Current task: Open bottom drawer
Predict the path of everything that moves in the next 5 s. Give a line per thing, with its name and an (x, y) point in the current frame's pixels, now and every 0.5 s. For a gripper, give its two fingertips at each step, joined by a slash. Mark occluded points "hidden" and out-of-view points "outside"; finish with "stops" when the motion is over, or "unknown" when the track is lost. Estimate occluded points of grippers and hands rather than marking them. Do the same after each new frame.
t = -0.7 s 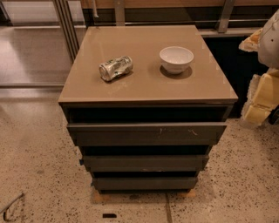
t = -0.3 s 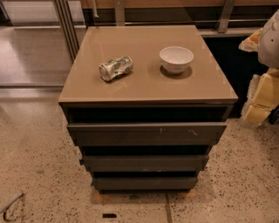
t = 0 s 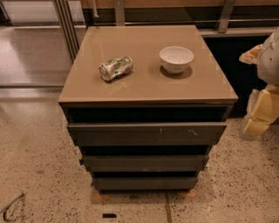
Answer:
robot gripper with yellow fingers: (240, 59)/(245, 138) (230, 103)/(235, 175) (222, 129)/(226, 197) (216, 144)/(220, 209) (204, 159)/(208, 218) (190, 174)/(196, 221) (187, 184)/(192, 221) (186, 185)/(191, 221) (183, 185)/(188, 221) (180, 183)/(184, 221) (180, 180)/(182, 220)

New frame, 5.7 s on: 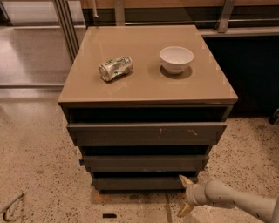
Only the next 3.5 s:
robot gripper with yellow fingers: (179, 176)/(179, 216) (175, 173)/(174, 211) (171, 172)/(170, 208) (168, 171)/(168, 207) (169, 172)/(168, 208) (169, 173)/(169, 208) (170, 175)/(170, 212) (172, 180)/(173, 218)

